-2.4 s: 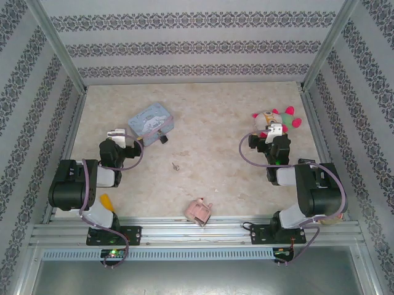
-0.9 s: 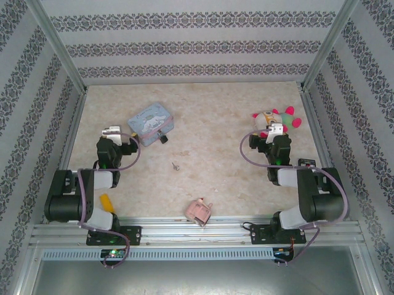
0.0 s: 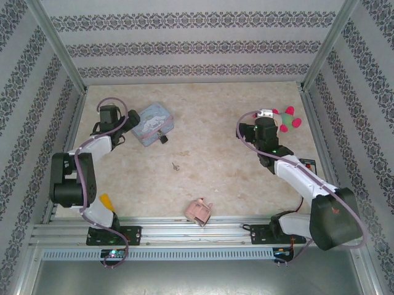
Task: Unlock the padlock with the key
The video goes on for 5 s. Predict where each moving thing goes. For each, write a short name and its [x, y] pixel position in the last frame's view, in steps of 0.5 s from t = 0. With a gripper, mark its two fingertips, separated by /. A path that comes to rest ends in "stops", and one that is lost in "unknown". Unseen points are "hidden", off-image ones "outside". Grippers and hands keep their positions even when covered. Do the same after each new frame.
light blue tin box: [151, 124] [165, 126] [178, 129] [191, 131] stops
small black padlock: [163, 138] [171, 141] [180, 143] [188, 146] hidden hidden hidden hidden hidden [188, 146] [188, 146]
small silver key: [175, 167] [175, 167] [175, 167] [175, 167] hidden hidden hidden hidden hidden hidden [215, 137]
robot's left gripper: [118, 127]/[134, 116] [142, 122]/[155, 117] [163, 121]/[175, 118] [171, 126]/[184, 123] [150, 127]/[167, 119] [133, 132]/[152, 123] [132, 134]/[150, 125] [132, 134]/[151, 125] [132, 132]/[151, 124] [138, 122]/[157, 119] [158, 115]/[173, 124]
robot's right gripper: [243, 125]/[265, 127] [220, 129]/[241, 130] [214, 131]/[235, 133] [210, 145]/[226, 146] [186, 165]/[193, 164] [180, 168]/[186, 167] [175, 167]/[181, 166] [177, 169]/[178, 169] [179, 162]/[179, 162] [189, 151]/[189, 151] [211, 139]/[211, 139]

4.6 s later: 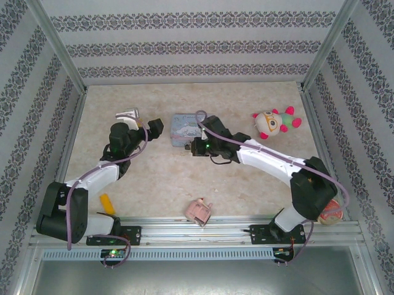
small silver key: hidden [215, 137] [206, 136] [201, 136] [198, 135] [198, 134] [196, 135] [190, 139] [187, 141] stops
robot's left gripper: [142, 120]/[160, 119] [166, 117]/[179, 129] [187, 123]/[194, 138] [194, 124]/[197, 139] [196, 131]/[197, 139] [197, 136]/[197, 136] [195, 135]/[195, 135] [189, 142]/[189, 142] [186, 144]/[186, 144] stops
robot's right gripper: [193, 148]/[193, 148] [215, 136]/[215, 136] [209, 137]/[209, 137] [202, 136]/[202, 136] [200, 136]/[200, 136] [200, 135]/[200, 135] [203, 129]/[206, 131] [200, 127]/[204, 125] [191, 135]/[194, 133] [189, 136]/[193, 133] [188, 139]/[190, 138]

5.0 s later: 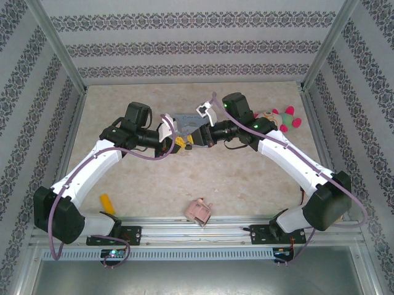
small silver key: [186, 142] [190, 144] [197, 132] [196, 121] [195, 117] [195, 116] stops
robot's left gripper: [185, 146]/[185, 146] [185, 139]/[187, 149] [182, 119]/[189, 128] [189, 114]/[192, 118] [190, 115]/[192, 117] [190, 114]/[191, 114] [191, 115]/[191, 115] [191, 114]/[191, 115] [191, 114]/[191, 116] [187, 112]/[188, 114] [188, 112]/[188, 113]
robot's right gripper: [188, 139]/[190, 138] [190, 140]/[190, 140] [202, 130]/[202, 130] [198, 117]/[198, 117] [197, 114]/[197, 114] [197, 114]/[197, 114] [197, 114]/[197, 114] stops

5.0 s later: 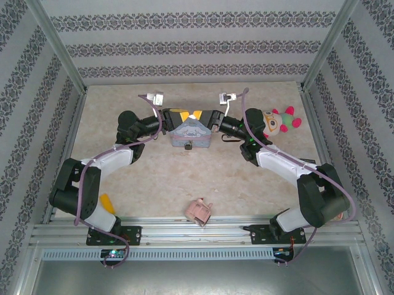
small silver key: [192, 117] [191, 120] [190, 124] [189, 130] [190, 138] [191, 146] [191, 145] [190, 142] [190, 141] [194, 139] [204, 144]
robot's left gripper: [188, 113]/[188, 113] [188, 114]/[188, 114] [186, 117]/[186, 117] [188, 133]/[188, 133] [188, 142]/[188, 142] [188, 144]/[188, 144] [189, 139]/[189, 139] [189, 139]/[189, 139] [188, 139]/[188, 139] [189, 136]/[190, 138] [175, 124]/[188, 131]
robot's right gripper: [194, 113]/[194, 114] [194, 113]/[194, 113] [199, 116]/[199, 116] [200, 132]/[202, 131] [192, 148]/[195, 146] [194, 148]/[198, 146] [194, 146]/[197, 144] [189, 145]/[191, 143] [189, 144]/[190, 143] [194, 142]/[194, 142] [207, 146]/[208, 146]

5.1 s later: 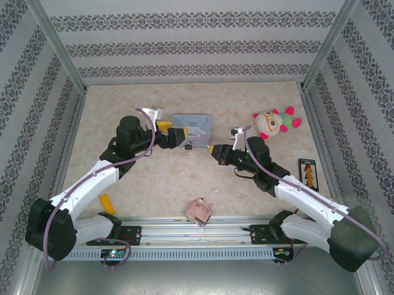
light blue tin box: [191, 130] [191, 130] [191, 129] [193, 126] [194, 124] [194, 123] [195, 123] [196, 125] [200, 130] [202, 133] [203, 132]
small silver key: [206, 145] [215, 154] [218, 156] [219, 155] [218, 154] [217, 153] [217, 153] [217, 157] [219, 163] [219, 165] [216, 159]
robot's left gripper: [172, 125]/[187, 130] [174, 148]/[193, 149] [179, 148]/[191, 148] [182, 141]/[194, 142] [183, 138]/[194, 139] [184, 138]/[194, 140] [188, 138]/[193, 139] [194, 143]/[199, 144] [203, 152]/[208, 151] [205, 152]/[210, 150] [209, 151]/[213, 149]
robot's right gripper: [210, 148]/[210, 148] [218, 157]/[218, 157] [220, 159]/[220, 159] [222, 157]/[222, 157] [220, 156]/[220, 156] [219, 155]/[220, 156] [219, 154]/[219, 154] [220, 160]/[220, 160] [225, 170]/[225, 170] [221, 168]/[221, 168] [218, 162]/[218, 162]

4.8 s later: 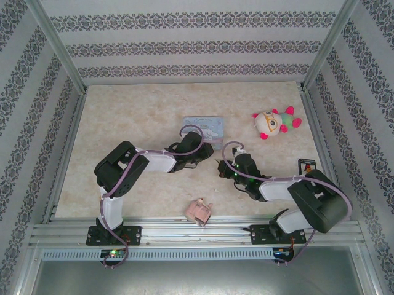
small silver key: [217, 162] [214, 156] [215, 157] [216, 156] [217, 154] [217, 153] [216, 153] [216, 153] [216, 153] [214, 151] [213, 151]
robot's right gripper: [220, 163]/[220, 164] [216, 159]/[216, 159] [217, 159]/[217, 159] [219, 158]/[219, 158] [220, 156]/[220, 156] [219, 155]/[219, 155] [217, 156]/[217, 156] [217, 155]/[217, 155] [217, 155]/[218, 155] [215, 153]/[215, 153] [214, 153]/[214, 153]

